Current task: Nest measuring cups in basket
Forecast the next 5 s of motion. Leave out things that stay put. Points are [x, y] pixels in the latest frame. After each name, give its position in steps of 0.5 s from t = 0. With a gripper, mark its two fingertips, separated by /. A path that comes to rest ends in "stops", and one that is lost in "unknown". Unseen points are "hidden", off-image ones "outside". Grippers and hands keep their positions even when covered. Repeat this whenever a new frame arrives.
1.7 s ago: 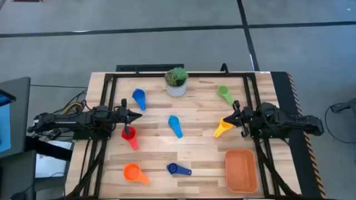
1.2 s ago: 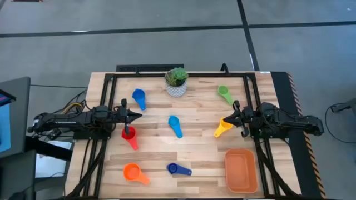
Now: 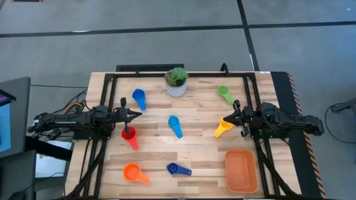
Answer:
robot's left gripper: [142, 114]/[142, 114] [142, 116]/[142, 116] [141, 110]/[141, 110] [140, 114]/[140, 115] [136, 106]/[138, 109] [142, 102]/[145, 106] [144, 127]/[145, 132] [138, 152]/[136, 157] [132, 125]/[132, 130] [132, 119]/[132, 123] [130, 123]/[130, 127]
robot's right gripper: [224, 120]/[223, 118] [228, 110]/[228, 109] [226, 102]/[227, 101] [226, 103]/[226, 102] [231, 95]/[232, 92] [228, 94]/[230, 91] [224, 97]/[225, 94] [219, 104]/[221, 102] [215, 103]/[217, 102] [210, 108]/[213, 105] [209, 111]/[211, 108]

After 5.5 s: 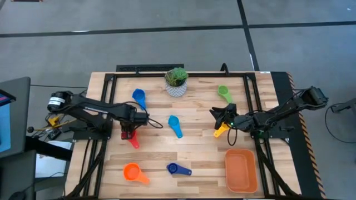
red measuring cup: [131, 136] [132, 143] [134, 158] [133, 172] [132, 175] stops
bright blue measuring cup: [140, 98] [140, 98] [140, 98] [140, 98] [140, 98] [140, 98] [140, 98] [140, 98] [140, 98] [140, 98] [139, 107]
robot's left gripper: [128, 123]/[128, 127] [130, 122]/[130, 123] [133, 147]/[133, 147] [129, 162]/[129, 162] [130, 161]/[130, 165] [139, 137]/[139, 142] [147, 107]/[149, 112] [143, 90]/[145, 93] [131, 89]/[135, 91] [130, 90]/[135, 91] [134, 94]/[135, 94]
robot's right gripper: [209, 110]/[211, 108] [209, 111]/[210, 109] [209, 115]/[210, 113] [210, 115]/[211, 114] [210, 115]/[211, 114] [210, 116]/[211, 115] [208, 116]/[209, 114] [205, 127]/[206, 125] stops

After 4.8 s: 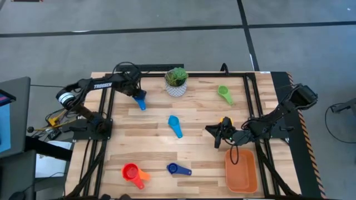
red measuring cup: [132, 175] [132, 175] [132, 175] [132, 175] [132, 175] [130, 175] [129, 175] [130, 175] [131, 172] [132, 169] [134, 166]
orange measuring cup: [135, 173] [135, 173] [135, 173] [135, 173] [136, 173] [133, 174] [133, 174] [133, 174] [135, 169] [135, 167] [135, 164]
bright blue measuring cup: [140, 98] [137, 121] [134, 143] [131, 165] [130, 176] [128, 177] [128, 176] [128, 176] [133, 171] [134, 169] [134, 166]
robot's left gripper: [132, 94]/[135, 95] [137, 93]/[137, 93] [140, 131]/[140, 131] [129, 158]/[129, 158] [125, 168]/[125, 168] [120, 163]/[123, 165] [116, 187]/[118, 189] [125, 186]/[125, 186] [132, 180]/[132, 181] [134, 179]/[134, 179] [134, 175]/[134, 175]
robot's right gripper: [204, 129]/[205, 127] [204, 129]/[205, 128] [205, 126]/[206, 124] [204, 121]/[205, 119] [203, 117]/[204, 116] [203, 118]/[204, 116] [189, 131]/[189, 130] [163, 155]/[163, 155] [148, 165]/[148, 165] [146, 160]/[146, 159] [146, 165]/[146, 165]

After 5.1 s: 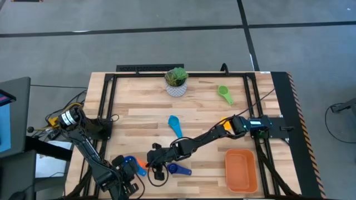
robot's left gripper: [135, 173]/[135, 174] [134, 173]/[134, 173] [138, 169]/[138, 169] [138, 169]/[138, 169] [138, 168]/[138, 168] [140, 161]/[140, 161] [151, 153]/[151, 153] [166, 146]/[166, 146] [181, 136]/[181, 136] [178, 133]/[178, 133] [178, 131]/[178, 131]
robot's right gripper: [146, 168]/[146, 168] [145, 158]/[145, 158] [145, 161]/[145, 161] [146, 166]/[146, 166] [155, 153]/[156, 152] [192, 138]/[195, 134] [208, 139]/[211, 135] [215, 142]/[219, 138] [224, 134]/[226, 132] [231, 124]/[234, 122] [229, 122]/[235, 119]

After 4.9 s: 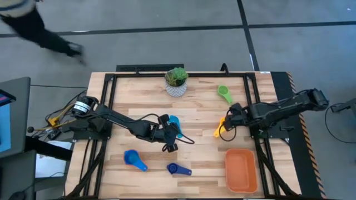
yellow measuring cup: [224, 126] [224, 126] [221, 131] [207, 132] [201, 128] [202, 124] [202, 121] [200, 119] [199, 118] [175, 131] [145, 148]
robot's left gripper: [178, 131]/[178, 131] [178, 131]/[178, 131] [179, 128]/[179, 128] [190, 128]/[191, 129] [191, 131]/[193, 137] [192, 130]/[193, 134] [192, 126]/[194, 131] [193, 125]/[194, 129] [193, 128]/[193, 128] [170, 143]/[170, 143] [146, 162]/[146, 162]
robot's right gripper: [231, 121]/[236, 118] [232, 123]/[236, 121] [225, 124]/[225, 124] [209, 124]/[209, 124] [205, 119]/[205, 119] [207, 115]/[207, 115] [207, 114]/[207, 114] [206, 114]/[206, 114] [204, 114]/[205, 113] [201, 119]/[204, 113] [200, 116]/[204, 110]

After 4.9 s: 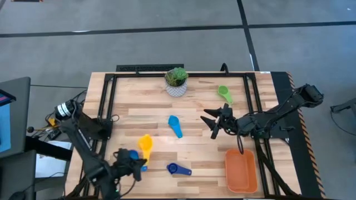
yellow measuring cup: [146, 147] [139, 156] [133, 162] [131, 162] [131, 160] [132, 159] [133, 158] [132, 160] stops
robot's left gripper: [148, 160]/[148, 160] [134, 173]/[134, 173] [131, 175]/[131, 175] [129, 173]/[131, 175] [128, 172]/[131, 175] [131, 169]/[131, 169] [132, 168]/[132, 168] [131, 171]/[131, 171] [129, 172]/[129, 172] stops

